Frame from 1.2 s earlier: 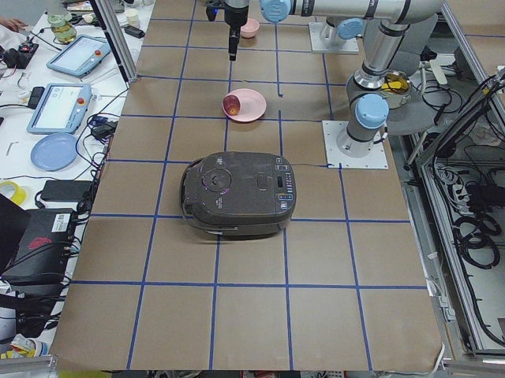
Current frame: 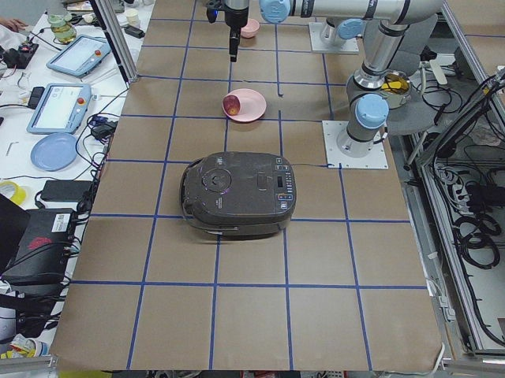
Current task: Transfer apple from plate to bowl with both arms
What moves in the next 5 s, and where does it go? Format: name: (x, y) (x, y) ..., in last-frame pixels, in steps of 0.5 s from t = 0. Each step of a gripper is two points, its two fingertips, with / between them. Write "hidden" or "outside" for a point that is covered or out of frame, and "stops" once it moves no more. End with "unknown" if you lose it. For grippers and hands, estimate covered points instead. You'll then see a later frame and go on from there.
red apple: (231, 105) (231, 105) (231, 105) (231, 105) (231, 105) (231, 105) (231, 105) (231, 105) (230, 102) (227, 88) (227, 79)
robot's left gripper: (234, 64)/(236, 49) (233, 63)/(235, 49) (233, 63)/(235, 49) (233, 64)/(235, 49) (226, 75)/(225, 59) (231, 95)/(228, 80) (236, 103)/(231, 89) (239, 112)/(234, 99) (235, 113)/(232, 103) (231, 102)/(229, 91) (233, 86)/(232, 74)
robot's right gripper: outside outside outside outside outside outside (240, 2)/outside (244, 24)/(245, 16) (246, 26)/(246, 24) (242, 26)/(242, 25) (239, 41)/(239, 41)

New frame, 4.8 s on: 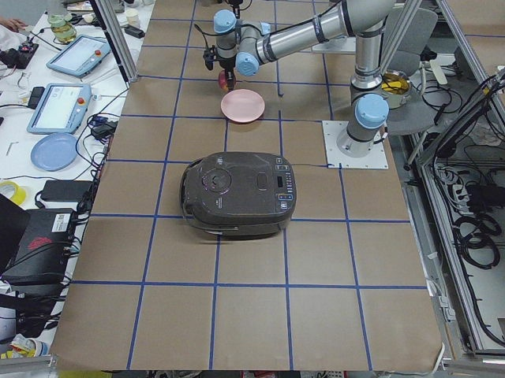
red apple: (226, 80) (230, 75) (236, 68) (238, 61) (240, 54) (241, 50) (243, 53) (244, 57) stops
robot's left gripper: (231, 91)/(229, 80) (237, 81)/(236, 70) (239, 79)/(239, 68) (244, 72)/(244, 61) (246, 63)/(246, 52) (245, 59)/(245, 47) (246, 61)/(245, 49) (246, 63)/(245, 49) (238, 62)/(239, 46) (227, 73)/(229, 57) (233, 70)/(233, 54)
robot's right gripper: (238, 32)/(238, 32) (243, 51)/(243, 50) (242, 52)/(242, 48) (237, 22)/(236, 12) outside stops

